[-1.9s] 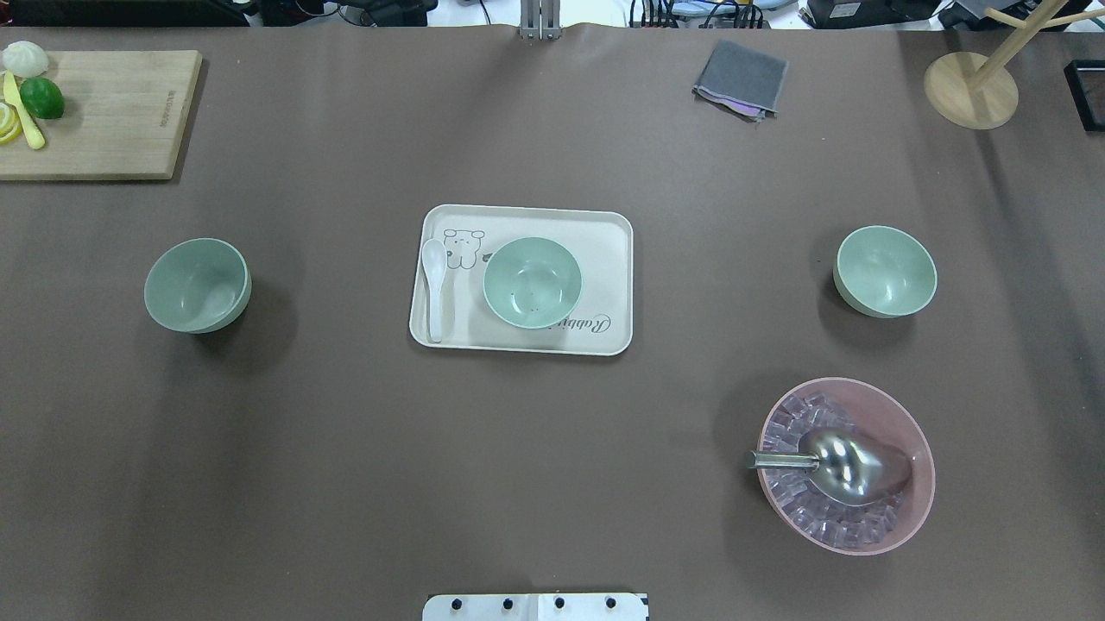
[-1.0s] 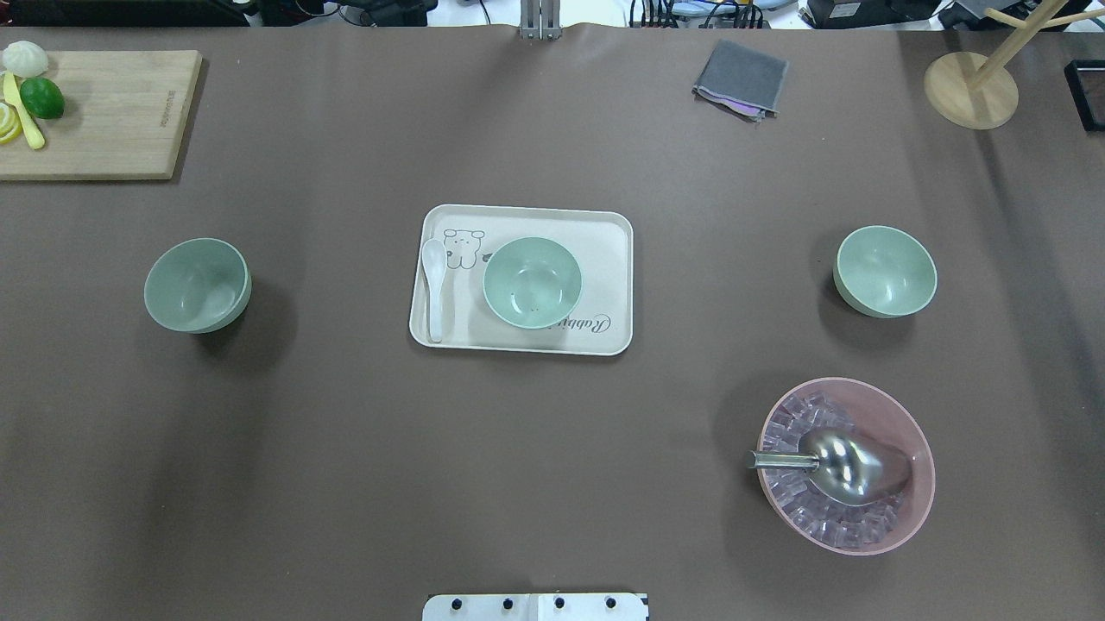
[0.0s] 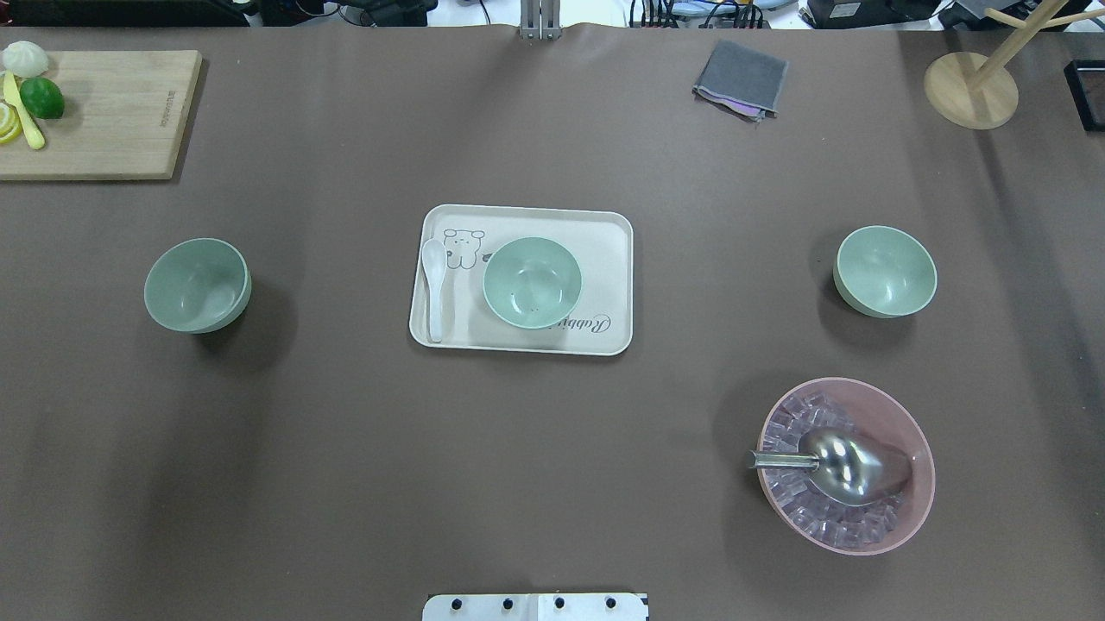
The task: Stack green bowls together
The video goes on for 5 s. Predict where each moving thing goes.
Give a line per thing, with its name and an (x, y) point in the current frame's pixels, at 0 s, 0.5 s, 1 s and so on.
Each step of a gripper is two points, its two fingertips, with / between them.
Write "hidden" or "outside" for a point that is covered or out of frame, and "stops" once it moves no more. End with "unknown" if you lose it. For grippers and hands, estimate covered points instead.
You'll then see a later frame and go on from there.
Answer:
green bowl: (886, 271) (886, 271) (886, 271) (886, 271) (886, 271) (886, 271) (886, 271) (853, 251) (757, 205) (627, 213) (566, 238)
robot's left gripper: outside outside outside outside outside outside outside outside (0, 271)/(64, 273) (117, 299)/(170, 300) (160, 300)/(187, 300)
robot's right gripper: outside outside (1024, 242)/(1078, 236) (962, 259)/(1014, 255) (938, 251)/(986, 248) (905, 250)/(951, 249) (904, 266)/(932, 266) (898, 266)/(900, 266) (788, 215)/(790, 216) (663, 236)/(666, 237) (610, 259)/(612, 260)

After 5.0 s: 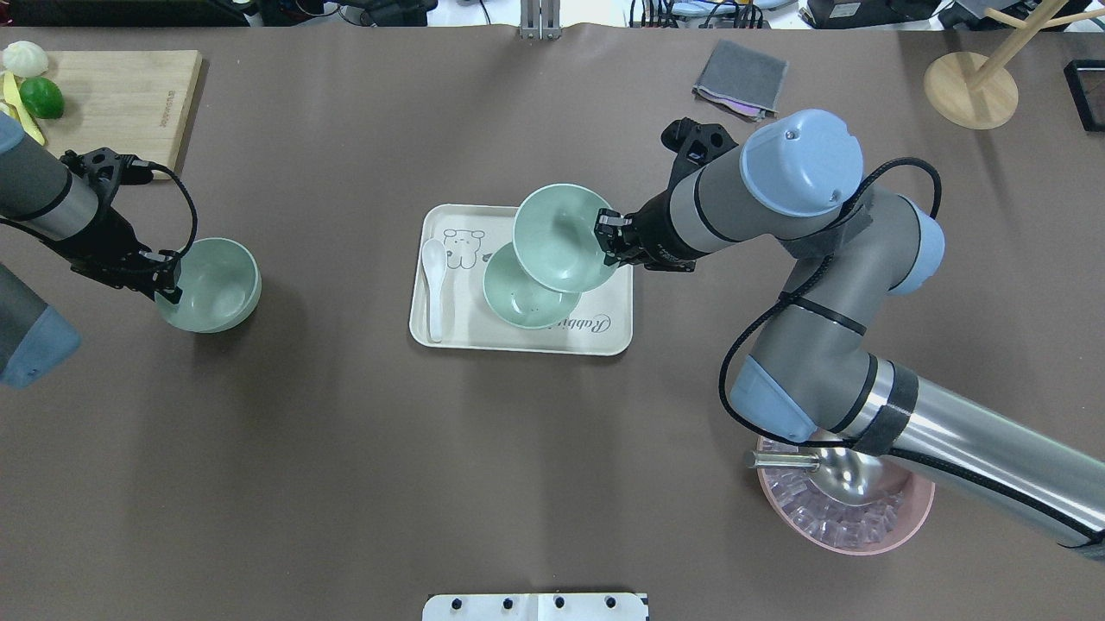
green bowl: (566, 238) (539, 247) (533, 252) (532, 278) stops
green bowl: (207, 285) (239, 277) (301, 244) (431, 250) (501, 260) (527, 269) stops
robot's left gripper: (160, 300)/(187, 300) (201, 283)/(204, 283) (256, 260)/(259, 259) (385, 270)/(388, 269) (470, 285)/(473, 284) (484, 281)/(487, 280) (465, 277)/(501, 266) (319, 231)/(378, 212) (27, 237)/(81, 246) outside outside
robot's right gripper: (610, 259)/(612, 260) (582, 268)/(585, 269) (578, 269)/(581, 270) (558, 253)/(596, 270) (644, 206)/(704, 233) (796, 196)/(856, 216) (885, 205)/(945, 219) (952, 211)/(1012, 219) (1085, 228)/outside outside outside

